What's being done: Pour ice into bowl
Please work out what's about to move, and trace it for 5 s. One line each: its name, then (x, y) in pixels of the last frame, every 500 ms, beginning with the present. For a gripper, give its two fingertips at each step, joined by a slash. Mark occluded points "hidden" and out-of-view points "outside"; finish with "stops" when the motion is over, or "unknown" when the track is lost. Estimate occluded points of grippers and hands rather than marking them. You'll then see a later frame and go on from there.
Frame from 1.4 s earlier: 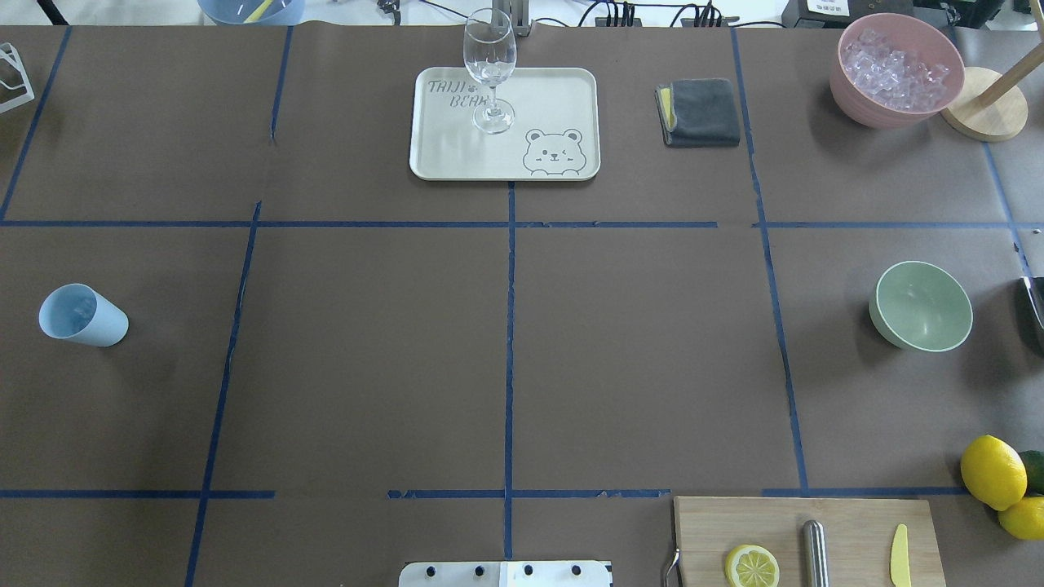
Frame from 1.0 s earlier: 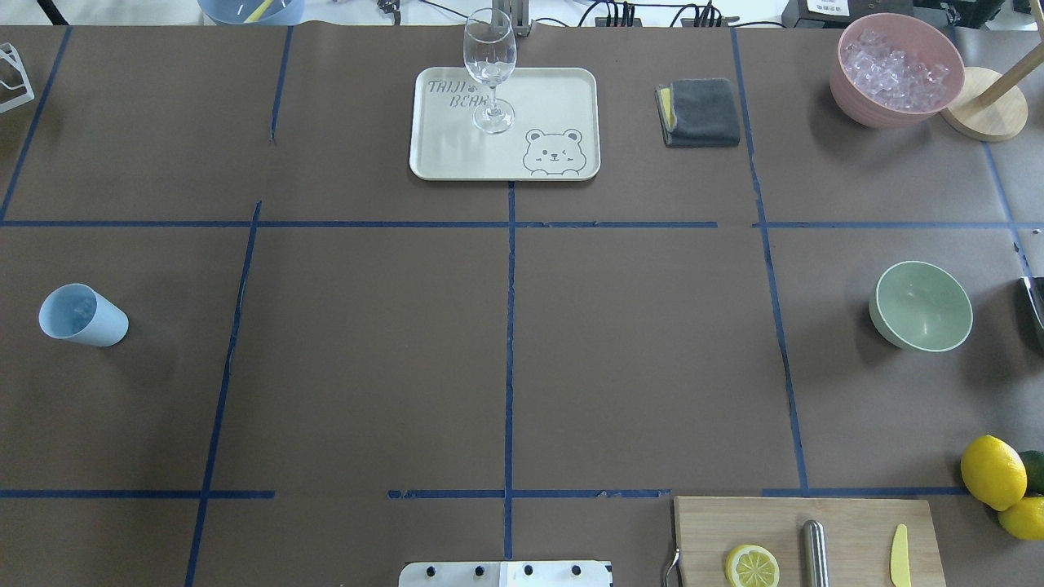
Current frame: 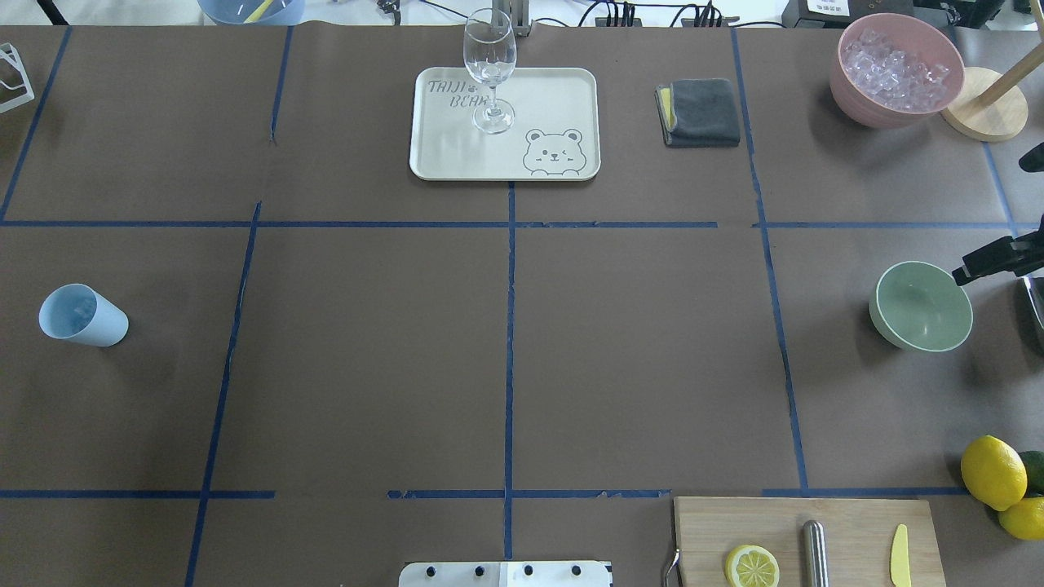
green bowl: (922, 307) (918, 305) (915, 303) (895, 296) (745, 265) (528, 268) (434, 295) (406, 306) stops
robot's left gripper: outside outside outside outside outside outside outside outside outside outside outside/(30, 279)
robot's right gripper: (959, 278)/(1013, 270) (937, 288)/(989, 282) (930, 302)/(960, 299) (928, 294)/(930, 294) (781, 271)/(784, 272) (564, 289)/(567, 291) (461, 320)/(464, 322) (444, 327)/(447, 329) (421, 305)/(457, 329) (508, 259)/(558, 300) (563, 249)/(612, 288)

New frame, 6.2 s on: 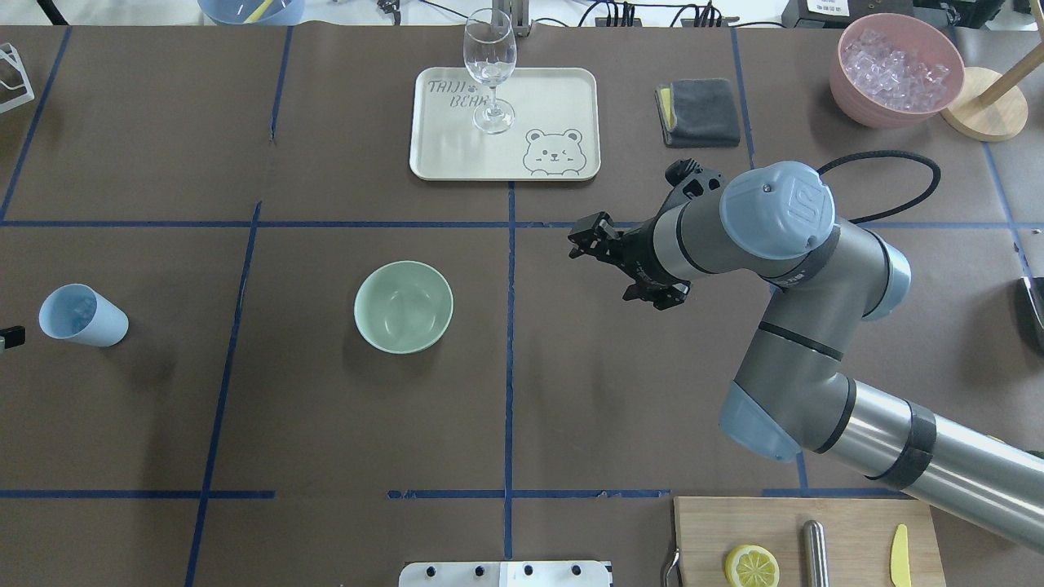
robot's left gripper: outside/(2, 329) outside outside/(1, 340) outside/(46, 347) (18, 331)/(75, 344) (35, 323)/(93, 333) (52, 318)/(111, 327) (77, 318)/(135, 327) (70, 310)/(130, 320) (59, 302)/(121, 311) (72, 299)/(133, 307)

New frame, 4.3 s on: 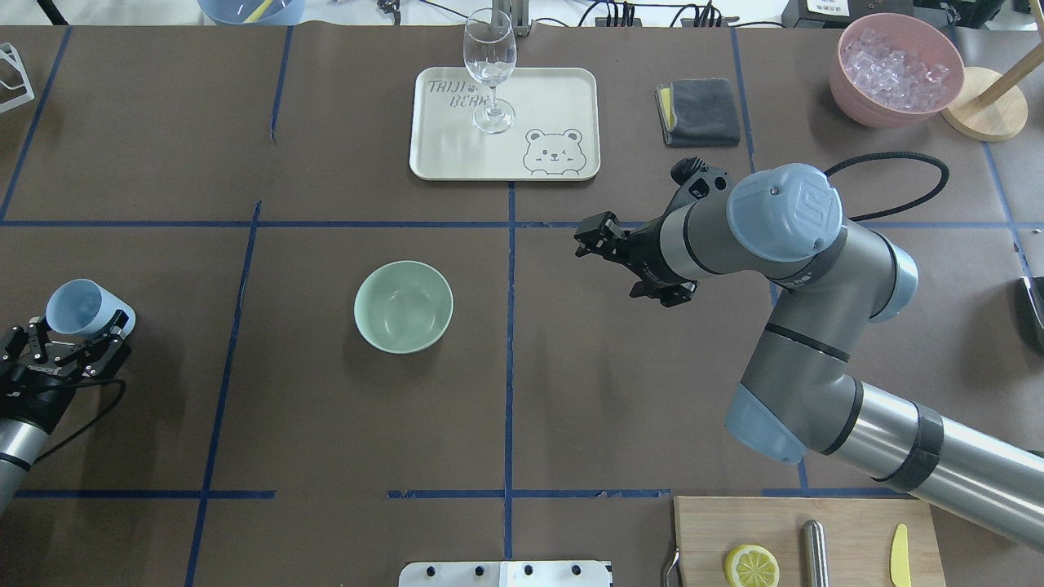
light blue cup: (88, 310) (88, 309) (86, 307) (89, 301) (133, 289) (221, 267) (290, 267) (329, 284) (345, 292) (332, 270) (317, 266)
clear ice cubes: hidden hidden hidden hidden hidden (225, 273) (290, 274) (325, 288) (342, 293) hidden (405, 307)
robot's left gripper: (61, 304)/(122, 312) (70, 302)/(131, 310) (69, 294)/(130, 302) (82, 290)/(129, 296) (125, 277)/(170, 286) (219, 246)/(267, 262) (277, 244)/(324, 269) (318, 258)/(353, 289) (332, 258)/(353, 291) (334, 233)/(339, 263) (327, 233)/(317, 258)

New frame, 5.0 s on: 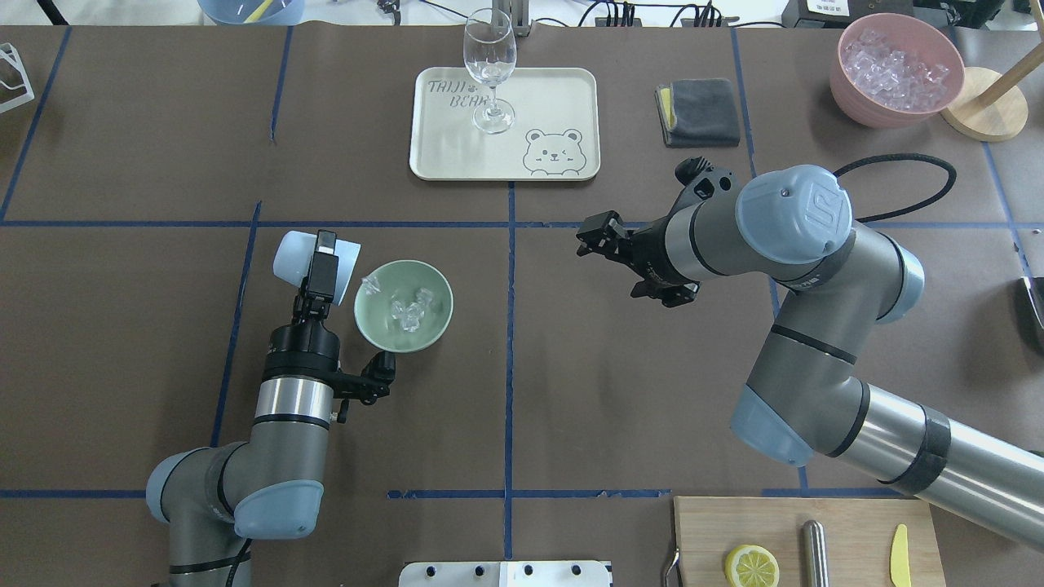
light blue cup: (316, 266) (317, 265) (319, 263) (317, 266) (289, 270) (215, 275) (126, 280) (86, 289) (69, 292) (73, 292) (83, 294)
robot's left gripper: (328, 234)/(316, 258) (330, 237)/(315, 260) (325, 229)/(324, 255) (309, 230)/(324, 259) (273, 246)/(315, 269) (196, 259)/(248, 266) (114, 270)/(166, 273) (76, 279)/(127, 281) (62, 283)/(111, 285) (66, 282)/(115, 284) (73, 284)/(122, 286)

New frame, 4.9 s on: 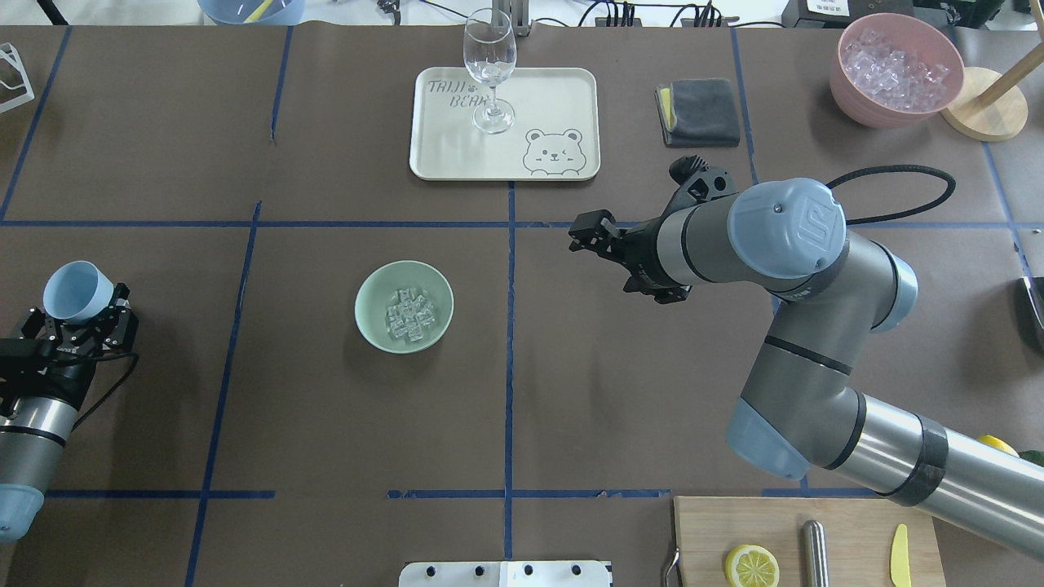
light blue cup: (83, 293) (84, 295) (84, 298) (82, 303) (76, 308) (68, 311) stops
robot's left gripper: (73, 283)/(122, 285) (73, 286)/(121, 288) (76, 288)/(124, 291) (66, 292)/(125, 295) (50, 302)/(114, 307) (59, 325)/(118, 333) (54, 336)/(112, 347) (16, 362)/(73, 380) outside/(12, 414) outside outside
robot's right gripper: (575, 246)/(625, 283) (574, 247)/(624, 284) (574, 247)/(623, 284) (572, 245)/(622, 283) (569, 241)/(619, 279) (563, 236)/(614, 276) (562, 235)/(613, 275) (562, 236)/(613, 275) (562, 237)/(613, 277) (553, 247)/(605, 286) (530, 262)/(582, 299)

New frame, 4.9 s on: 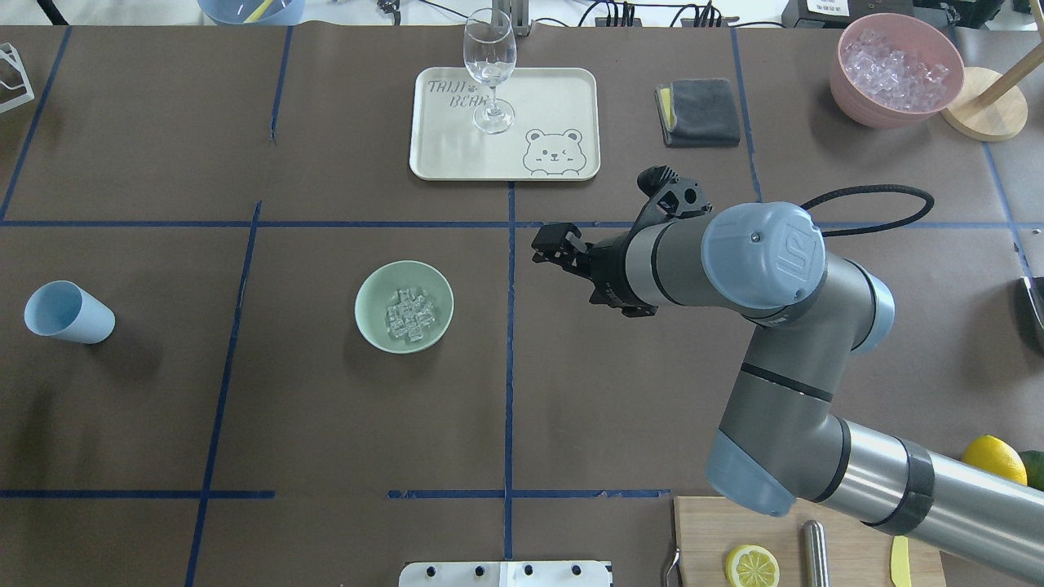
green bowl: (403, 307) (403, 307) (403, 307) (403, 307) (403, 307) (399, 311) (430, 305) (591, 313) (749, 317) (888, 319) (877, 317)
clear ice cubes: (409, 315) (409, 315) (409, 315) (409, 315) (409, 315) (405, 320) (433, 316) (582, 325) (733, 329) (867, 332) (857, 329)
robot's right gripper: (538, 257)/(590, 294) (499, 289)/(554, 321) (443, 306)/(499, 332) (413, 312)/(469, 331) (420, 319)/(468, 335) (438, 327)/(448, 330) (476, 322)/(480, 324) (636, 326)/(640, 327) (829, 312)/(833, 312) (918, 326)/(922, 326) (909, 322)/(912, 322)

